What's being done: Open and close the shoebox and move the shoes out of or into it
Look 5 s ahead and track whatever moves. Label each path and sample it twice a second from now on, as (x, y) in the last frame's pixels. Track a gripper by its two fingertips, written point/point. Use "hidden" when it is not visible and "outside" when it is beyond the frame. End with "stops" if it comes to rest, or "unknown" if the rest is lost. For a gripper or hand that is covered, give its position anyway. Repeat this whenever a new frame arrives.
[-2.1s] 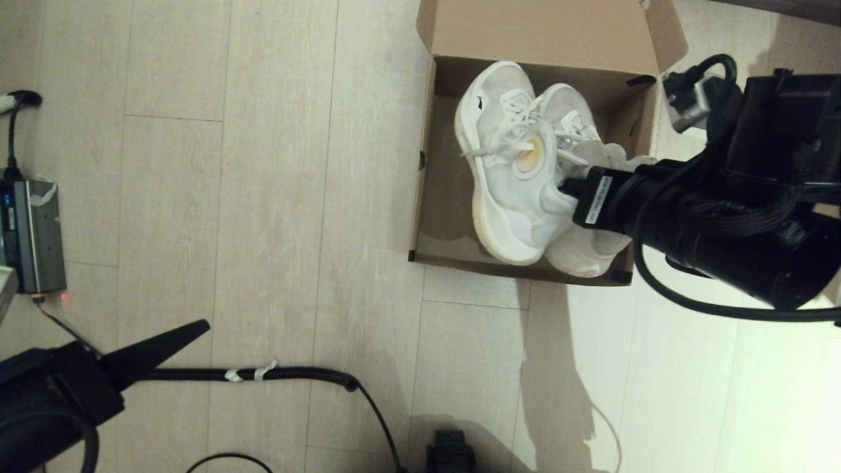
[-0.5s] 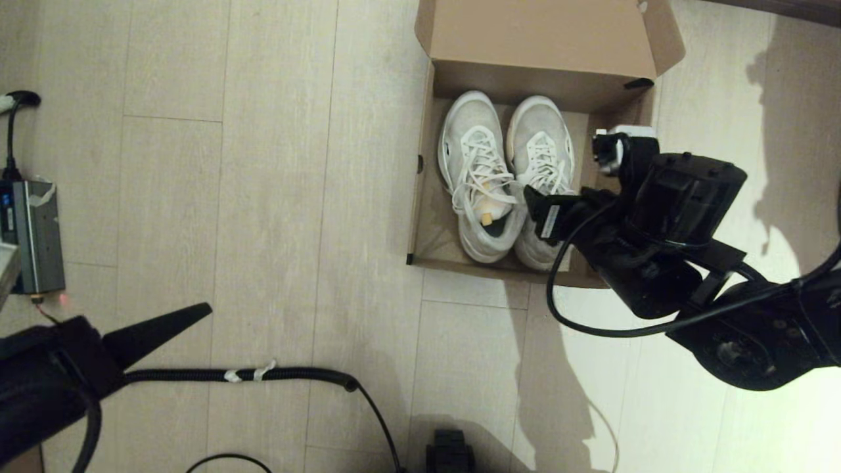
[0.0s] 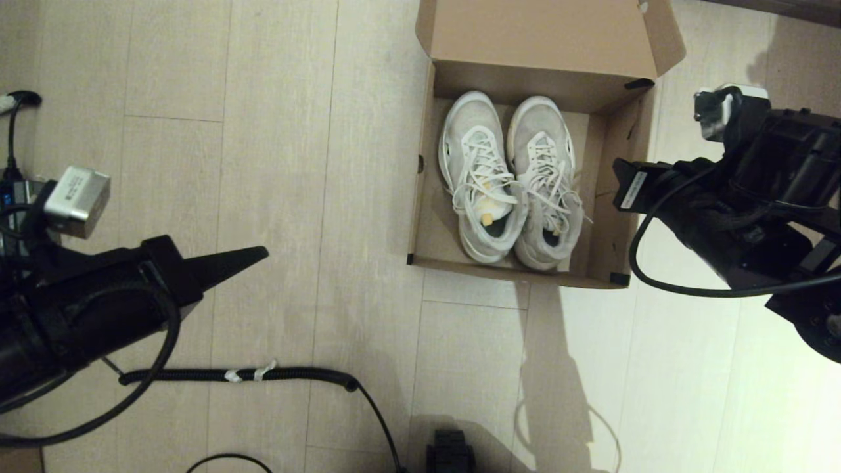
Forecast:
brown cardboard shoebox: (536, 138) (536, 138) (533, 139) (530, 140) (526, 143) (534, 154) (536, 156) (536, 156) (536, 156) (536, 156) (523, 160)
white sneaker with yellow tab: (480, 177) (480, 177) (475, 179) (470, 180) (468, 183) (472, 199) (473, 204) (473, 204) (473, 204) (473, 204) (470, 214)
white sneaker: (544, 183) (544, 183) (539, 186) (535, 189) (532, 191) (535, 208) (536, 213) stops
robot's left gripper: (254, 258)/(255, 257) (372, 277)/(374, 277) (424, 231)/(426, 231) (409, 236)/(410, 236) (422, 261)/(423, 262) (431, 298)/(433, 299) (425, 319)/(427, 320) (398, 261)/(400, 261) (417, 270)/(419, 271) (430, 290)/(432, 291) (439, 310)/(441, 311)
robot's right gripper: (615, 162)/(654, 167) (613, 200)/(615, 201) (604, 226)/(606, 227) (591, 264)/(594, 264) (584, 291)/(586, 291) (590, 319)/(592, 318) (592, 310)/(595, 310) (619, 242)/(621, 243) (698, 240)/(701, 240) (705, 243)/(708, 243) (707, 249)/(710, 250)

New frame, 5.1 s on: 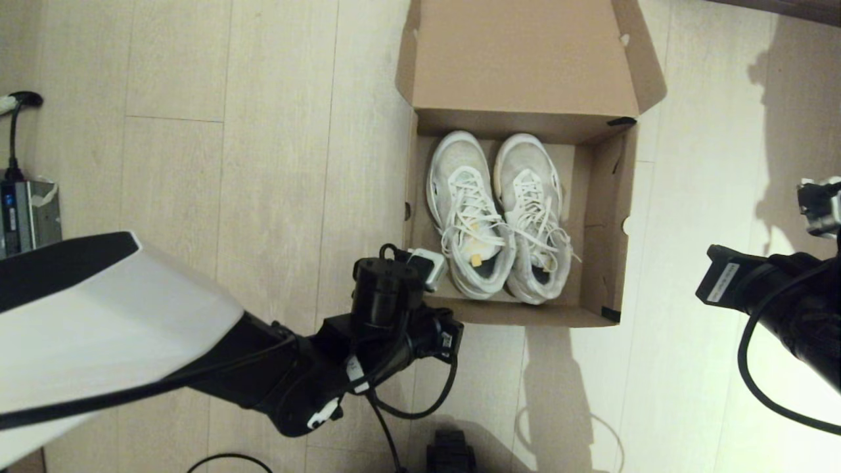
white sneaker with yellow tab: (469, 215) (468, 221) (468, 221) (469, 222) (472, 230) (475, 237) stops
white sneaker: (532, 218) (531, 221) (531, 221) (532, 223) (535, 231) (538, 240) stops
robot's left gripper: (442, 315)/(443, 316) (438, 357)/(440, 359) (411, 283)/(413, 283) (314, 188)/(316, 188) (313, 203)/(315, 202) (313, 212)/(315, 212) (311, 200)/(313, 200) (318, 153)/(319, 153) (326, 97)/(327, 96) (358, 109)/(359, 108) (370, 113)/(371, 112)
robot's right gripper: (707, 249)/(710, 249) (707, 255)/(710, 256) (637, 278)/(640, 278) (585, 306)/(588, 306) (573, 317)/(575, 317) (578, 350)/(580, 350) (589, 278)/(591, 278) (695, 163)/(697, 164) (699, 143)/(701, 145) (688, 135)/(687, 137) (688, 116)/(687, 119)

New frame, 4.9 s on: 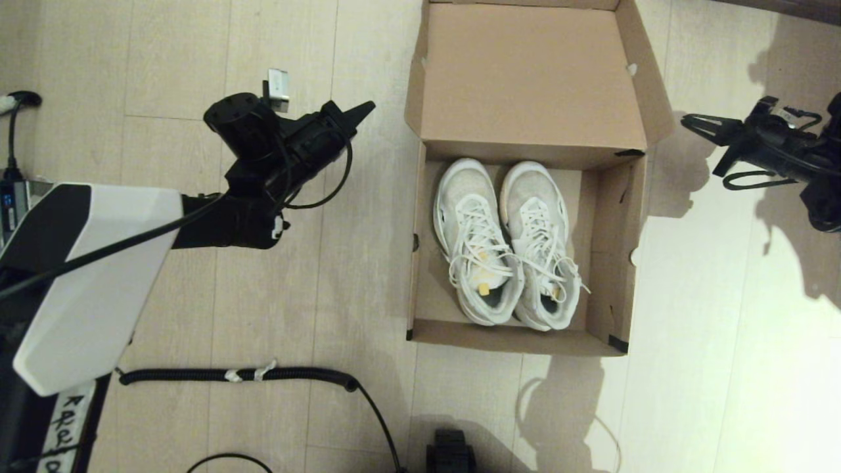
brown cardboard shoebox: (528, 173) (528, 173) (528, 173) (528, 173) (523, 172) (515, 170) (513, 171) (511, 170) (505, 167) (499, 164) (500, 160)
white sneaker with yellow tab: (477, 242) (477, 242) (477, 242) (477, 242) (476, 241) (474, 240) (474, 240) (470, 239) (461, 236) (451, 232) (446, 227)
white sneaker: (540, 246) (540, 246) (540, 246) (540, 246) (539, 241) (537, 235) (536, 235) (532, 234) (522, 233) (513, 232) (509, 230)
robot's left gripper: (370, 113)/(370, 112) (378, 119)/(378, 118) (386, 126)/(387, 125) (395, 132)/(395, 131) (399, 136)/(400, 136) (399, 145)/(400, 144) (387, 147)/(388, 147) (386, 146)/(387, 145) (397, 143)/(398, 143) (403, 121)/(404, 121) (396, 85)/(397, 85)
robot's right gripper: (688, 118)/(687, 121) (647, 129)/(646, 131) (612, 139)/(611, 140) (614, 128)/(613, 130) (626, 104)/(625, 106) (627, 98)/(626, 100) (608, 106)/(607, 108) (600, 109)/(599, 111) (591, 110)/(590, 112) (588, 115)/(587, 117) (587, 116)/(586, 118)

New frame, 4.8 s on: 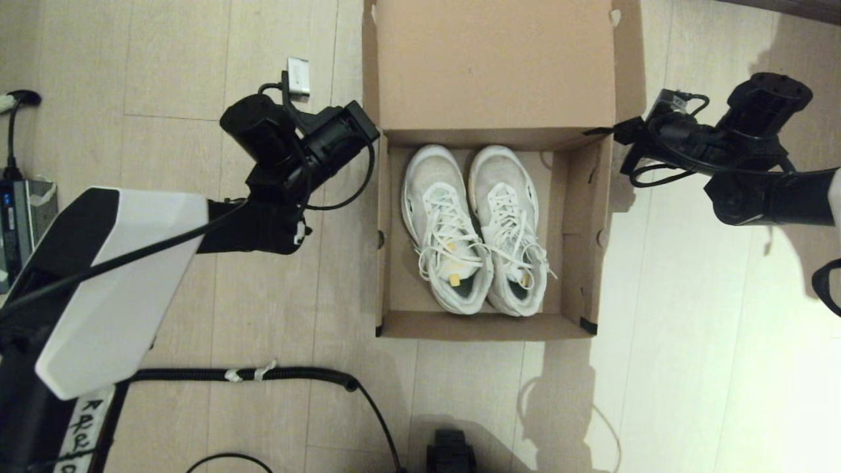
brown cardboard shoebox: (495, 162) (508, 157) (517, 158) (528, 158) (531, 157) (532, 156) (538, 155) (543, 152) stops
white sneaker with yellow tab: (445, 230) (448, 224) (457, 228) (467, 229) (469, 229) stops
white sneaker: (507, 231) (511, 229) (521, 229) (532, 227) (534, 227) stops
robot's left gripper: (398, 100)/(399, 99) (394, 74)/(395, 74) (408, 77)/(409, 76) (414, 79)/(415, 78) (416, 75)/(417, 75) (414, 65)/(415, 64) (427, 55)/(428, 54) (428, 36)/(429, 36) (438, 31)/(439, 31) (434, 27)/(435, 26) (423, 41)/(424, 40)
robot's right gripper: (587, 116)/(586, 118) (588, 111)/(587, 114) (595, 93)/(594, 95) (605, 71)/(604, 73) (606, 70)/(604, 72) (614, 62)/(613, 64) (624, 60)/(622, 62) (640, 49)/(639, 52) (656, 39)/(654, 42) (672, 17)/(670, 20) (684, 10)/(682, 13)

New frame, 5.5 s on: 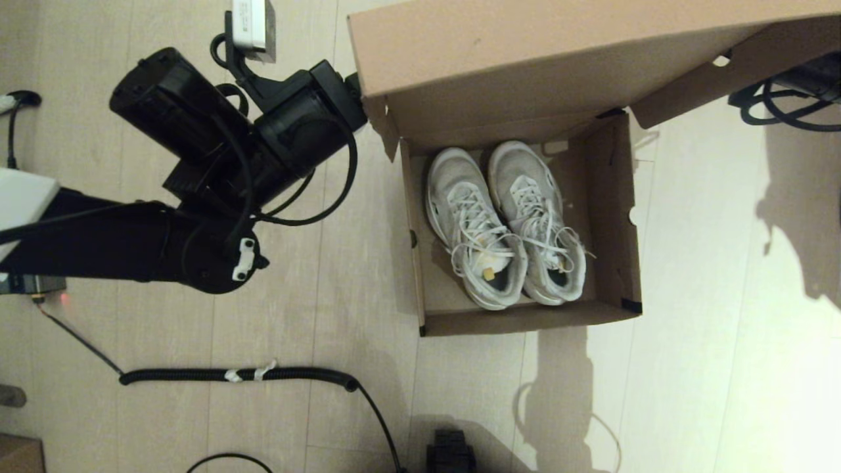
brown cardboard shoebox: (545, 156) (553, 202) (543, 229) (527, 227) (525, 229) (521, 233) (517, 237) stops
robot's left gripper: (416, 68)/(417, 67) (429, 95)/(430, 95) (424, 129)/(425, 129) (375, 127)/(376, 127) (377, 184)/(378, 184) (335, 186)/(336, 187) (313, 203)/(315, 203) (308, 222)/(310, 222) (231, 283)/(232, 284) (64, 361)/(67, 362) outside
robot's right gripper: (697, 19)/(695, 22) (731, 44)/(729, 47) (792, 63)/(790, 66) (762, 154)/(761, 156) (717, 202)/(719, 202) (650, 258)/(653, 258) (637, 316)/(639, 315) (653, 312)/(655, 311) (745, 330)/(748, 330) outside outside

